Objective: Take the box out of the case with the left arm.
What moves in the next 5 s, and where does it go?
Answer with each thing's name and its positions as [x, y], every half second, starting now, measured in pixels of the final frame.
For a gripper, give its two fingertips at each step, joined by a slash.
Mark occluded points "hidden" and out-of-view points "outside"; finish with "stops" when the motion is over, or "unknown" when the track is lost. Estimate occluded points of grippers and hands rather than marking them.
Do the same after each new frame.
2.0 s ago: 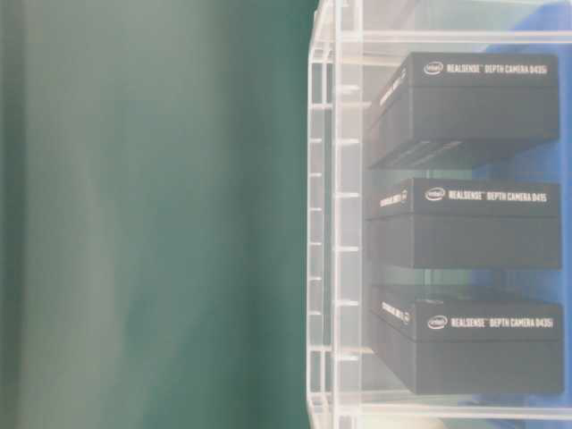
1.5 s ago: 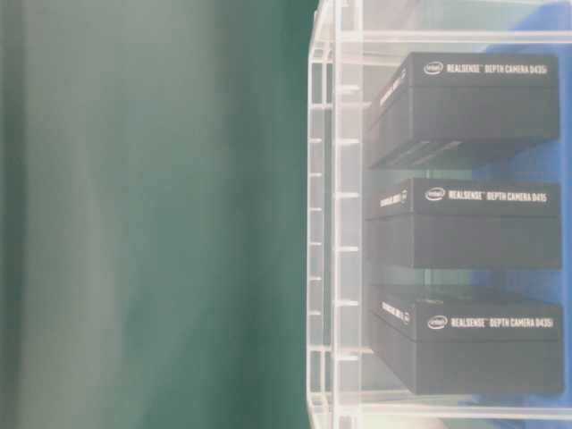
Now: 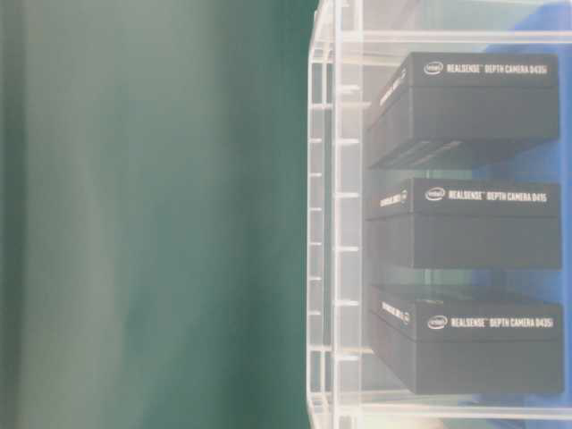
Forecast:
robot's left gripper: outside outside outside outside outside outside outside outside outside outside/[226, 383] [257, 361]/[248, 255]

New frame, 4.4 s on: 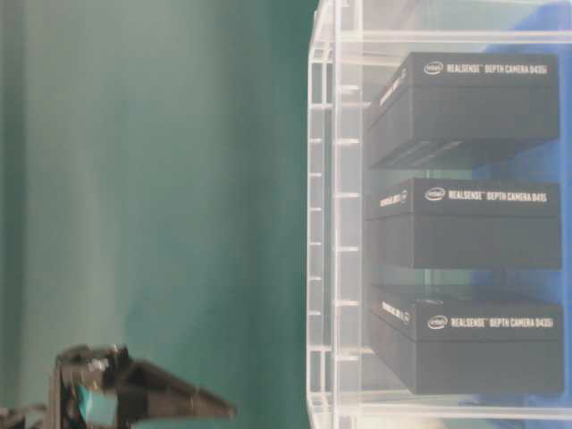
robot's left gripper: outside/[228, 402] [250, 384]/[240, 279] [290, 293]/[281, 188] [301, 277]/[293, 172] [302, 265]/[289, 160] [307, 269]/[297, 164] [308, 269]/[298, 165] [325, 280]/[319, 176] [373, 289]/[370, 186] [385, 284]/[379, 182] [404, 284]/[396, 182]

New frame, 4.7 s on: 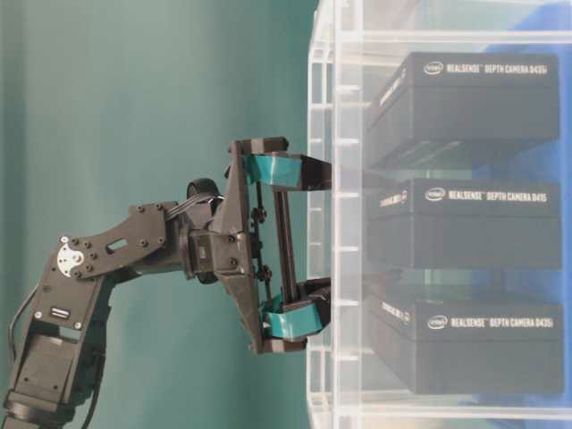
black RealSense D415 box: [466, 223] [466, 229] [466, 231] [466, 227] [448, 245] [359, 224] [249, 222] [211, 234] [186, 248] stops
robot's left gripper: [392, 280]/[385, 179] [417, 291]/[411, 189] [423, 287]/[415, 187] [423, 256]/[414, 192] [405, 276]/[400, 210] [314, 257]/[306, 191] [216, 254]/[206, 189] [163, 274]/[152, 210] stops

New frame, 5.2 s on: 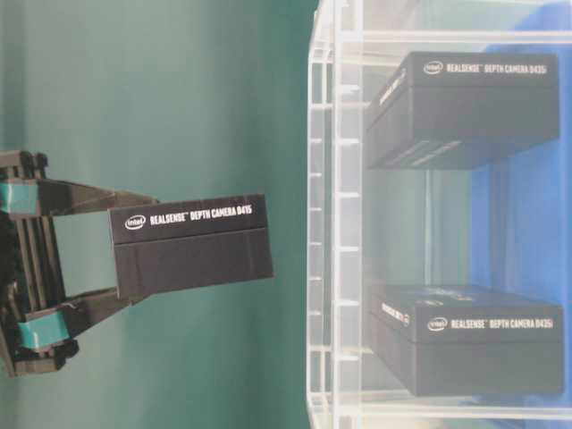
black RealSense D415 box: [190, 246] [183, 255] [154, 305] [364, 285] [492, 270] [542, 264] [547, 220] [547, 206] stops
robot's left gripper: [161, 273]/[150, 207] [152, 277]/[138, 187] [90, 358]/[67, 213] [237, 319]/[215, 177] [483, 314]/[463, 181] outside outside outside/[562, 117] [308, 307]/[237, 130] [268, 352]/[203, 180] outside

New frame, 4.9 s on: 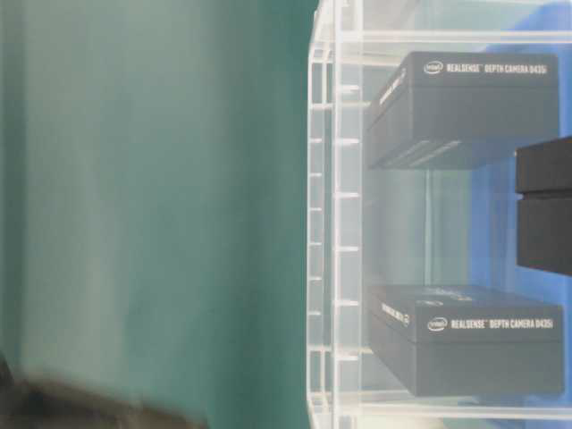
robot's left gripper: outside/[188, 403] outside outside outside outside outside/[232, 417] [254, 393]/[236, 292] [268, 376]/[252, 274] [268, 375]/[252, 274] [305, 373]/[290, 272] [374, 373]/[363, 274]

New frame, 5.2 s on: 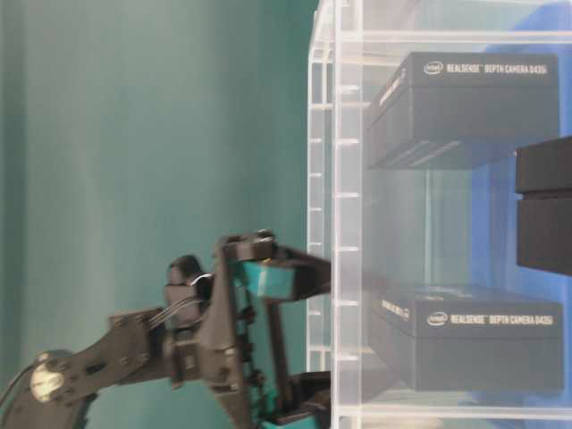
black RealSense D435i box: [467, 338] [467, 335] [466, 335] [465, 335] [440, 338] [296, 358] [152, 377] [115, 386] stops
robot's left gripper: [391, 371]/[381, 272] [412, 361]/[403, 262] [417, 361]/[410, 262] [414, 343]/[410, 277] [392, 368]/[390, 301] [241, 382]/[233, 315] [102, 401]/[86, 334] [63, 414]/[48, 346] stops

